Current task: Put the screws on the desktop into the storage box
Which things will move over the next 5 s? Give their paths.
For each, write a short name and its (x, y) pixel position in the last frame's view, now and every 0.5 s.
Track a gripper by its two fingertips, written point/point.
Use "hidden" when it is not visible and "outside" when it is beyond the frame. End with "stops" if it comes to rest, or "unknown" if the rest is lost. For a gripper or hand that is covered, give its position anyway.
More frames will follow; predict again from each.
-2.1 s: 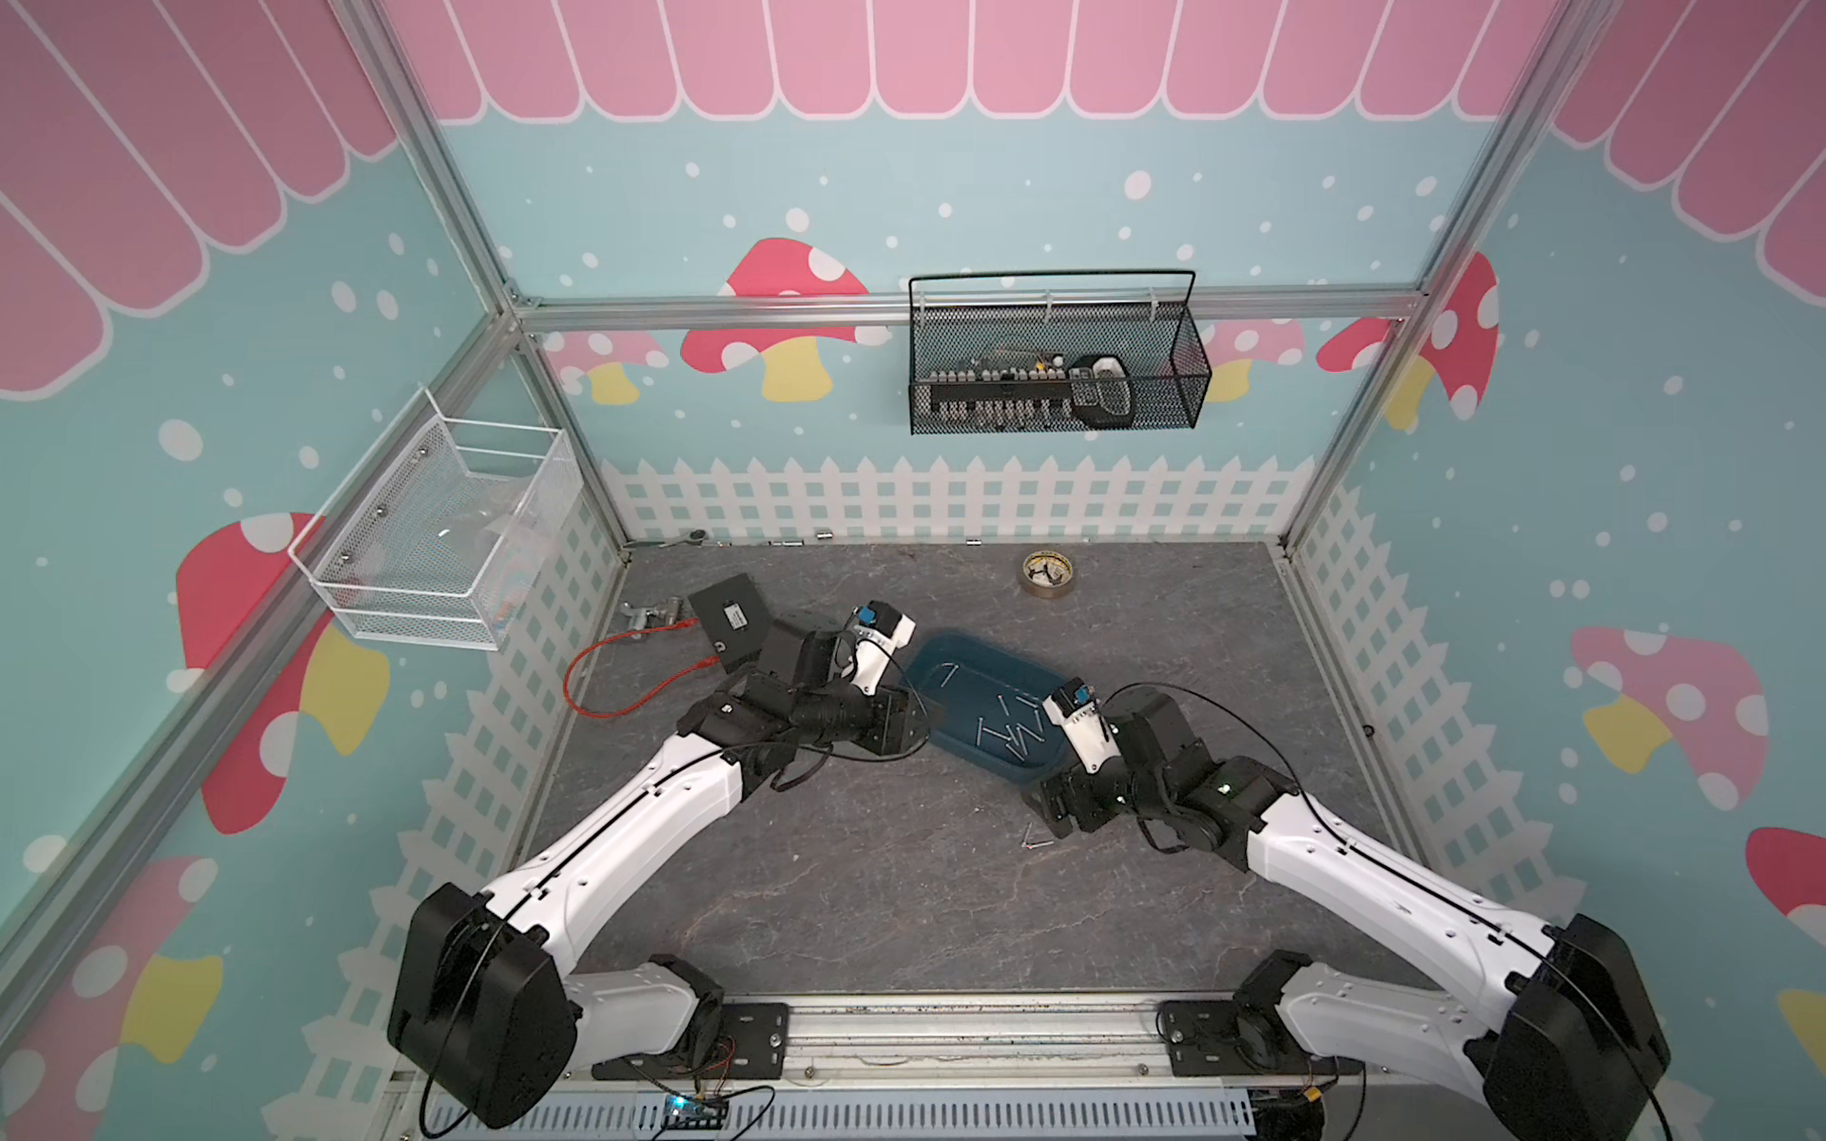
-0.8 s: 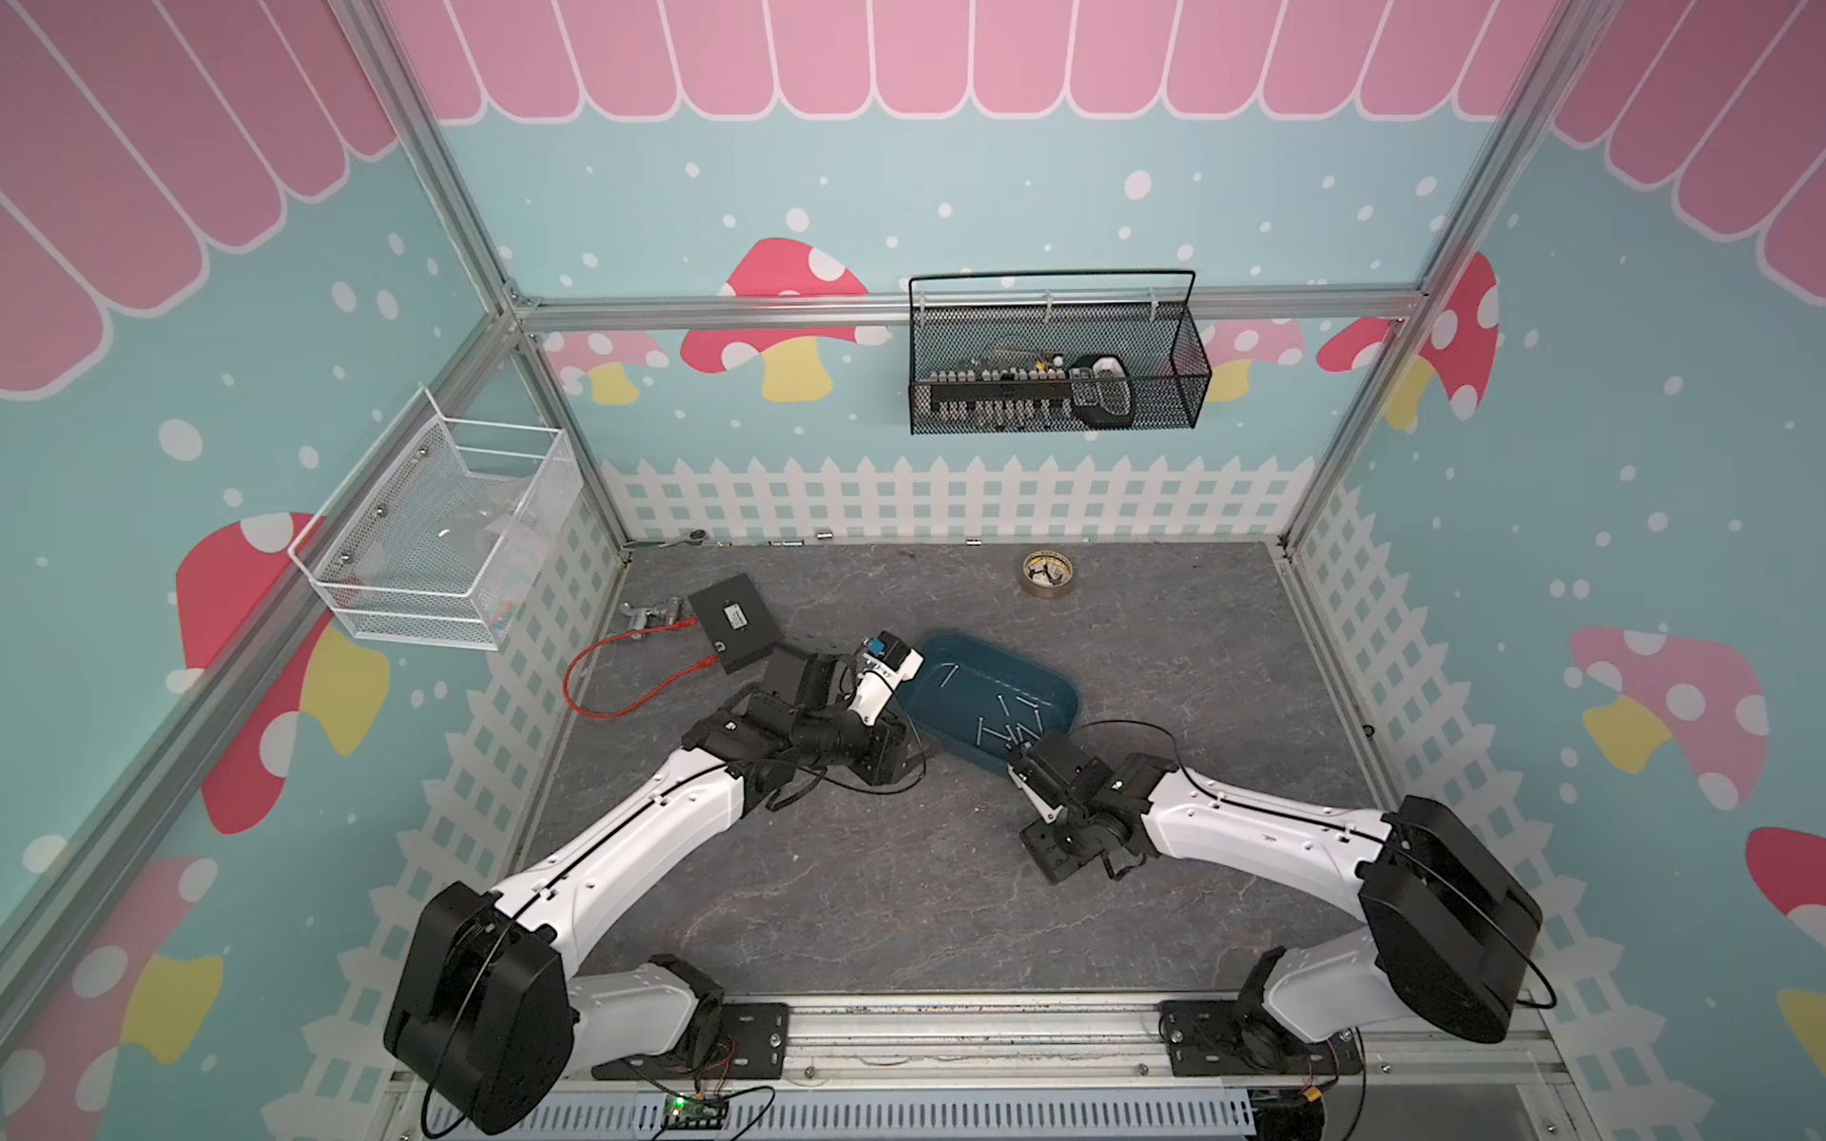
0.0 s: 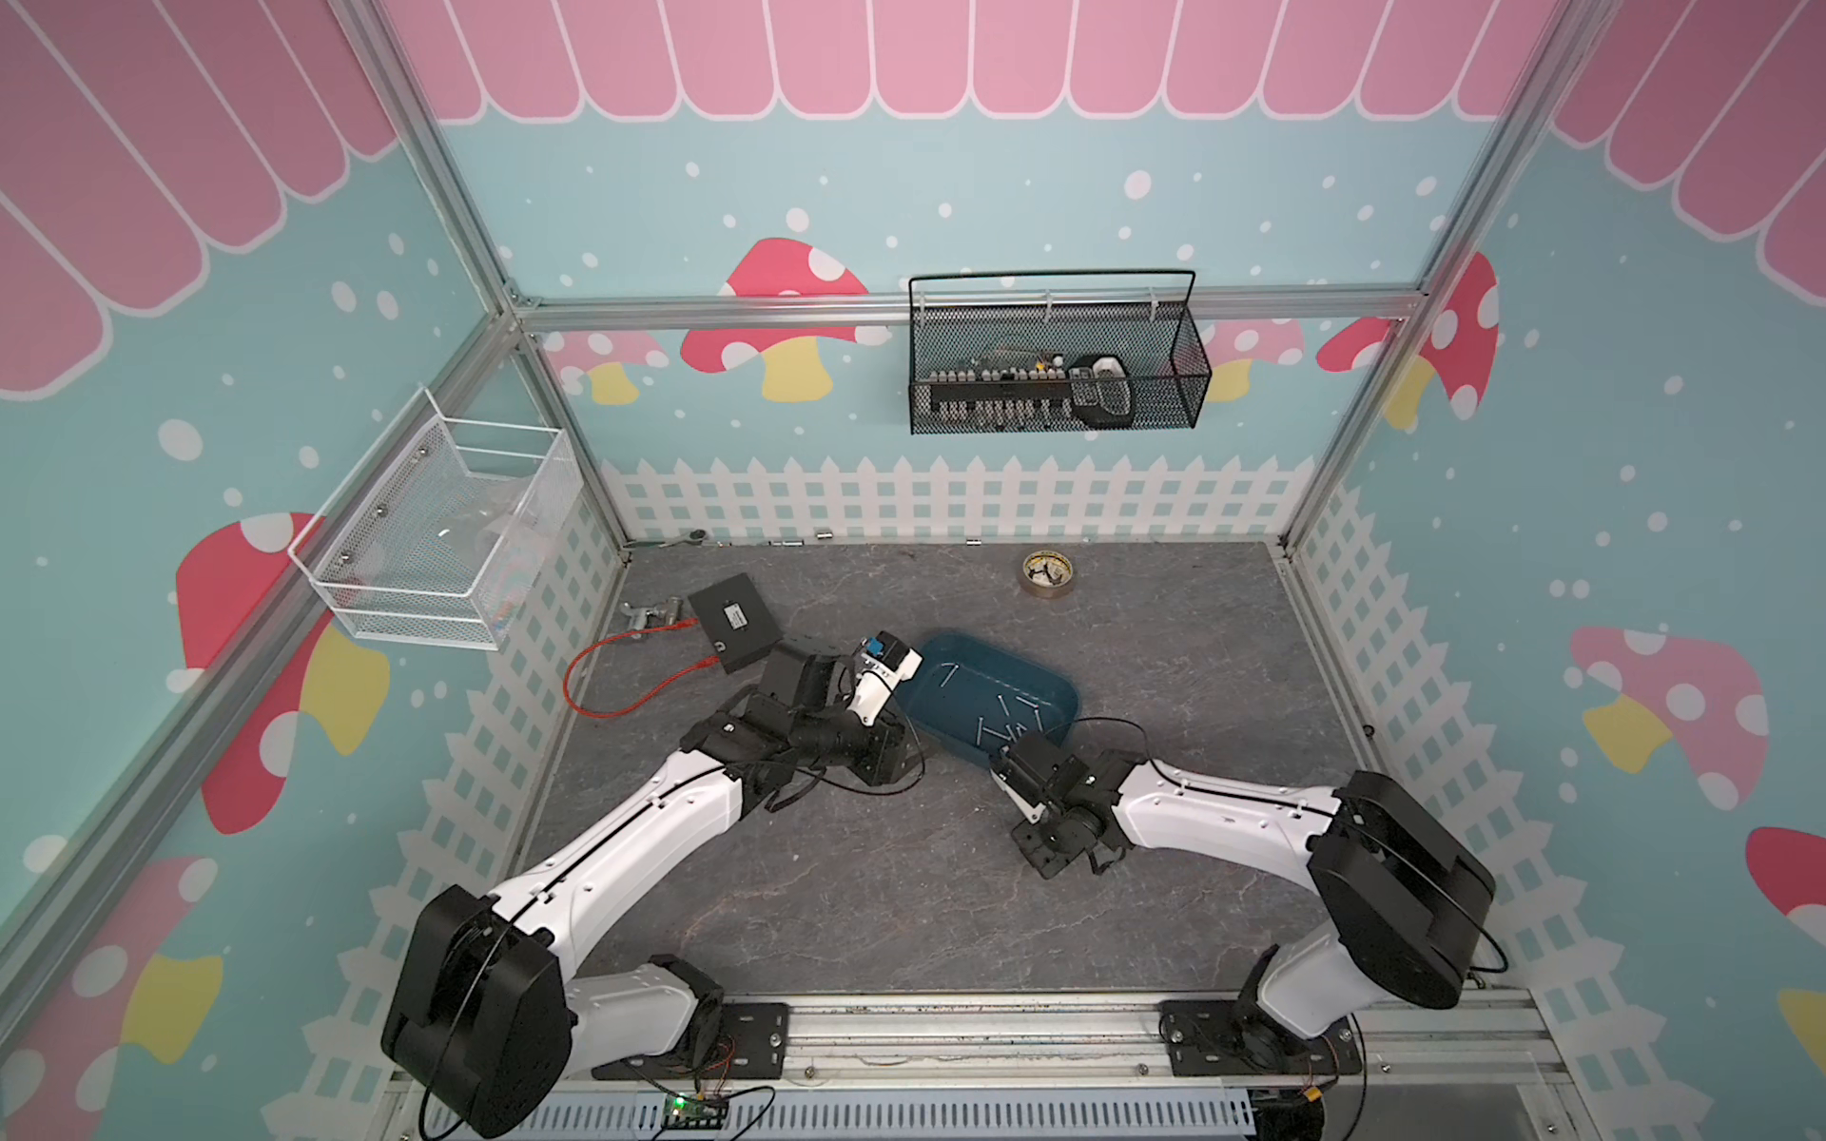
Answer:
robot's left gripper: (915, 732)/(938, 747) (914, 732)/(937, 748) (914, 732)/(937, 748) (914, 732)/(937, 748) (914, 733)/(937, 748) (914, 736)/(940, 753) (897, 726)/(948, 754) (906, 730)/(958, 760) (969, 773)/(1023, 807) (1004, 802)/(1049, 826) (1022, 809)/(1049, 821)
robot's right gripper: (1030, 853)/(1057, 830) (1029, 849)/(1045, 835) (1029, 852)/(1041, 842) (1031, 852)/(1039, 846) (1027, 836)/(1034, 830) (1012, 761)/(1020, 756) (1014, 733)/(1036, 720) (1010, 729)/(1070, 692) (1042, 784)/(1100, 759) (1061, 804)/(1118, 784) (1069, 817)/(1127, 799)

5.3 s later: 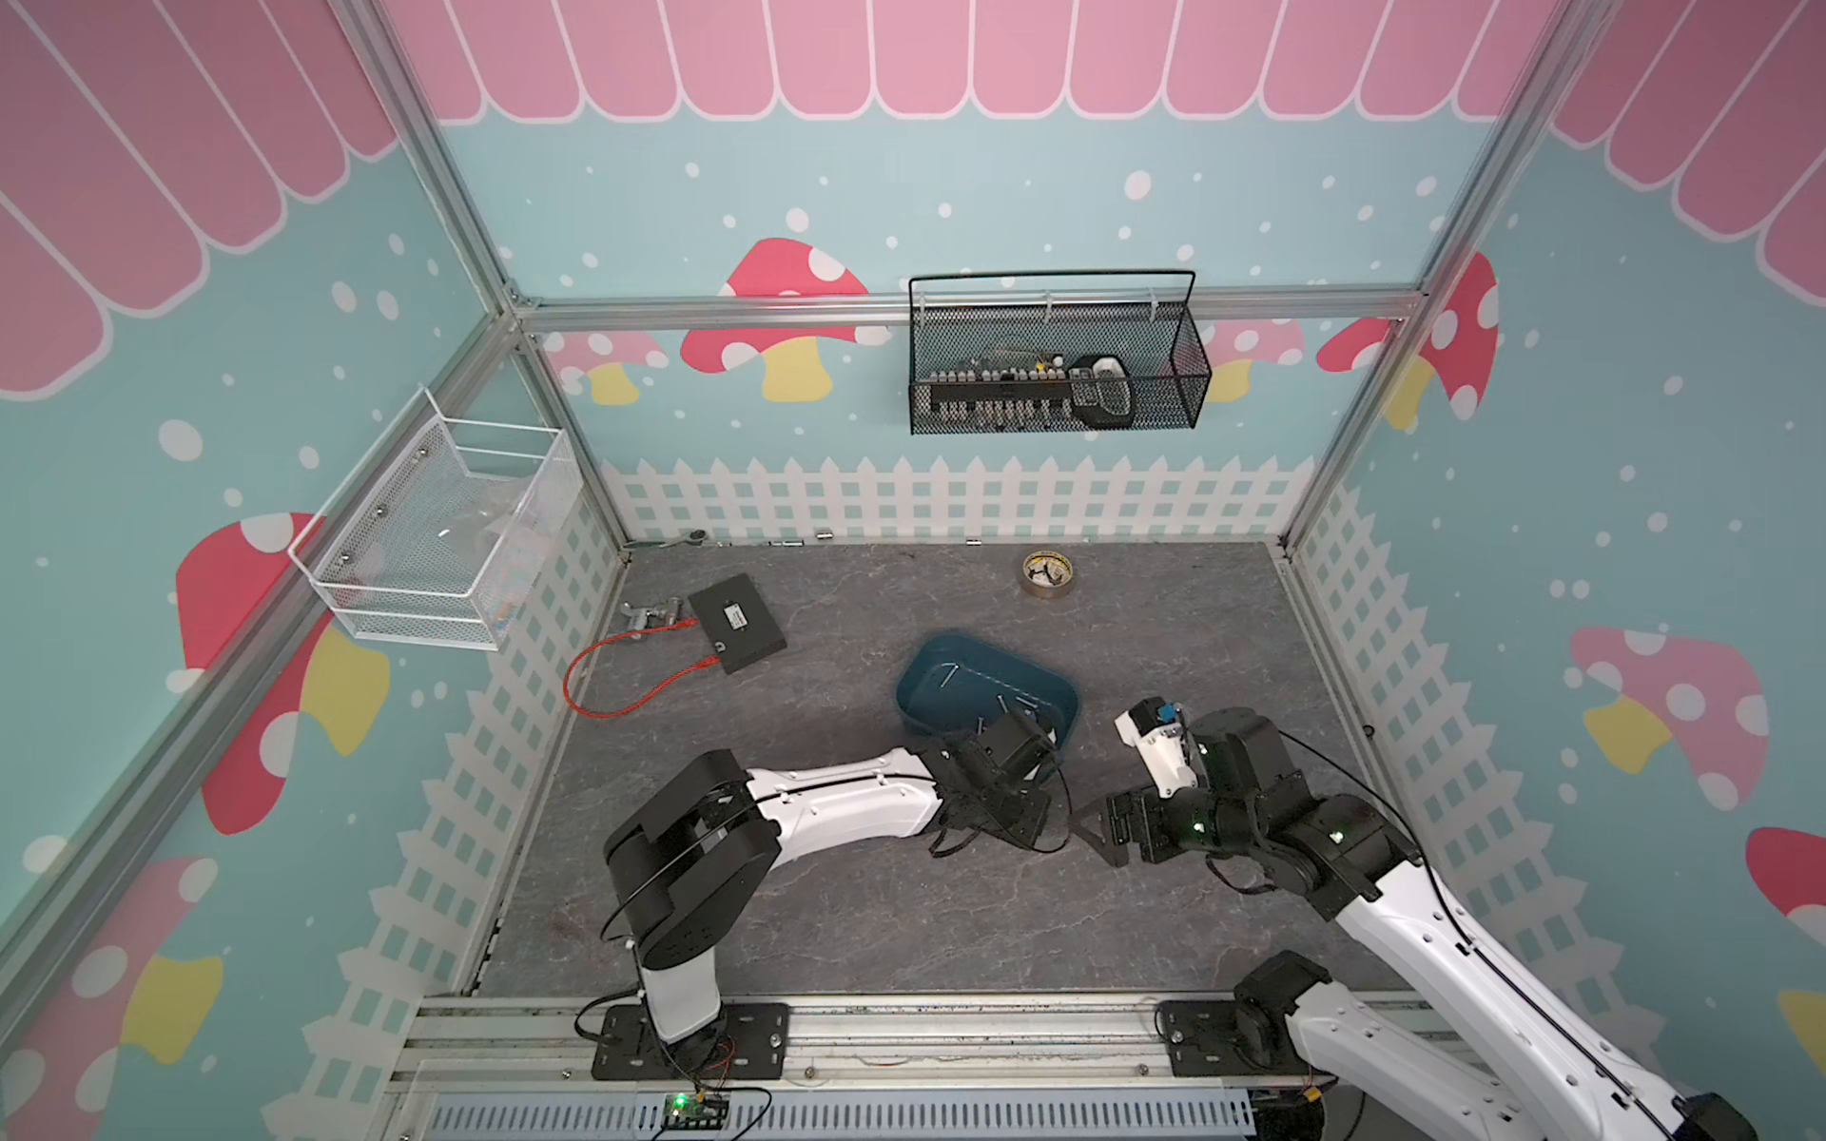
robot's left gripper: (1022, 814)/(1045, 824) (1020, 824)/(1041, 835) (1018, 827)/(1034, 835) (1023, 826)/(1035, 832) (1028, 827)/(1031, 828) (1006, 824)/(1008, 825) (997, 774)/(999, 775) (1000, 730)/(1002, 730) (993, 705)/(1014, 709) (954, 693)/(1008, 698) (882, 658)/(945, 659)
robot's right gripper: (1071, 821)/(1129, 802) (1075, 822)/(1134, 804) (1075, 822)/(1135, 804) (1076, 823)/(1136, 805) (1077, 825)/(1137, 808) (1078, 824)/(1139, 807) (1079, 821)/(1139, 803) (1077, 818)/(1137, 798) (1076, 817)/(1136, 797) (1078, 811)/(1140, 792) (1078, 771)/(1143, 748)

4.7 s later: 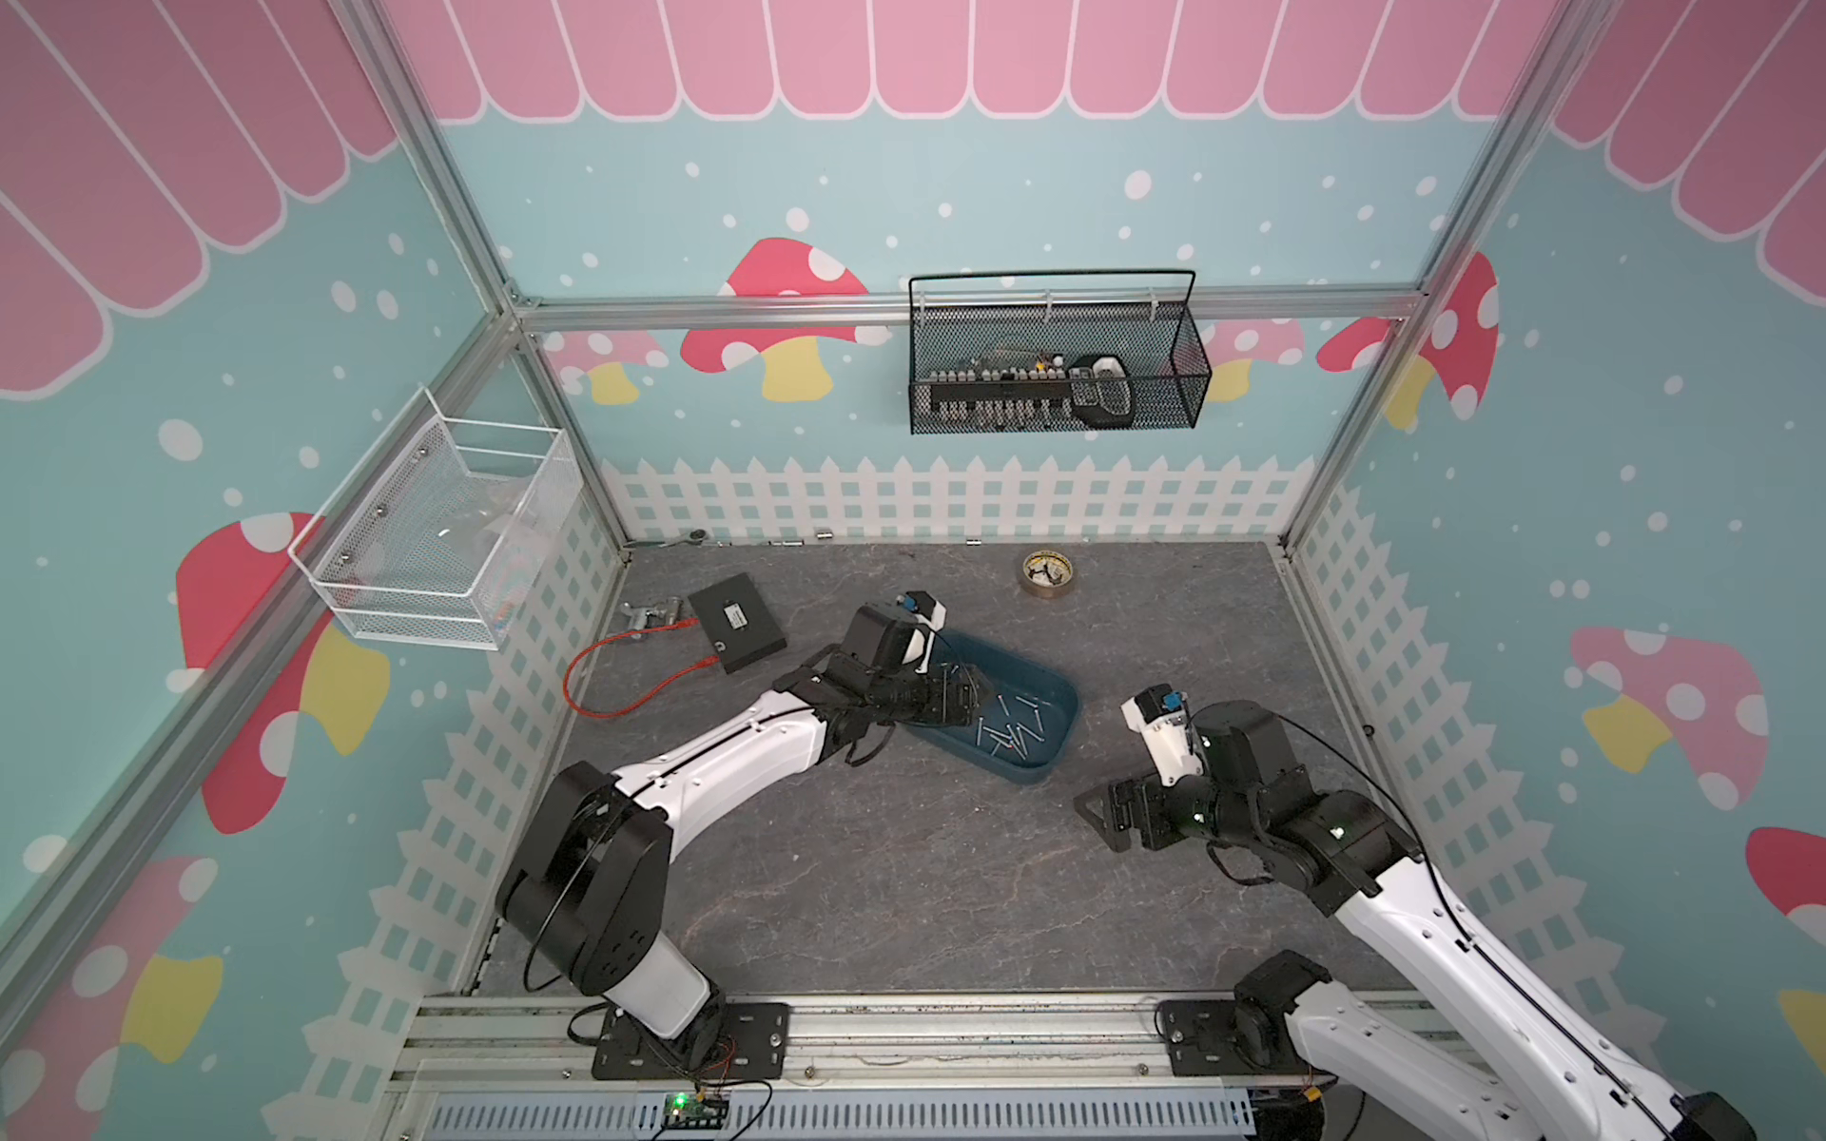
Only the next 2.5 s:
robot's left gripper: (930, 687)/(991, 691) (840, 646)/(903, 643) (781, 657)/(847, 650) (741, 650)/(812, 643) (731, 661)/(801, 654) (715, 688)/(783, 684)
robot's right gripper: (1077, 802)/(1139, 781) (1085, 741)/(1155, 717) (1138, 707)/(1215, 691) (1182, 675)/(1258, 671) (1167, 702)/(1238, 692) (1168, 692)/(1240, 679)

